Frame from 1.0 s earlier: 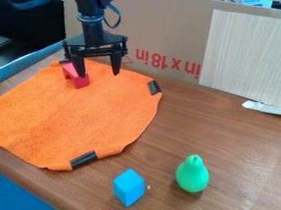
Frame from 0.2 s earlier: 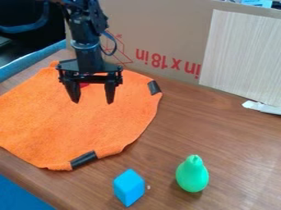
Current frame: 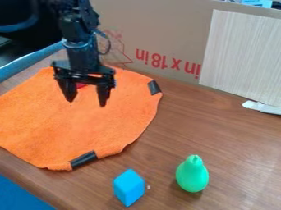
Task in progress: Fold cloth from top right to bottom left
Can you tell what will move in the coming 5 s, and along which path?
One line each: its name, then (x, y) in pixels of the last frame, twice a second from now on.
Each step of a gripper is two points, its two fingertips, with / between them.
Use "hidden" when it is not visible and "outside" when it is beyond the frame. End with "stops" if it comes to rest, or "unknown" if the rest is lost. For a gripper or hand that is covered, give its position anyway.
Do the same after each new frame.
orange cloth: (78, 113) (78, 113) (78, 113) (78, 113) (77, 113) (75, 107) (73, 99) (71, 91) (67, 84) (63, 81) (63, 81)
black robot gripper: (71, 102)/(103, 107) (70, 114)/(94, 129) (75, 136)/(95, 156) (74, 145)/(91, 169) (69, 157)/(80, 171) (67, 143)/(71, 146) (60, 108)/(64, 111) (54, 74)/(57, 75) (51, 59)/(55, 61) (49, 53)/(52, 55) (46, 51)/(52, 52)

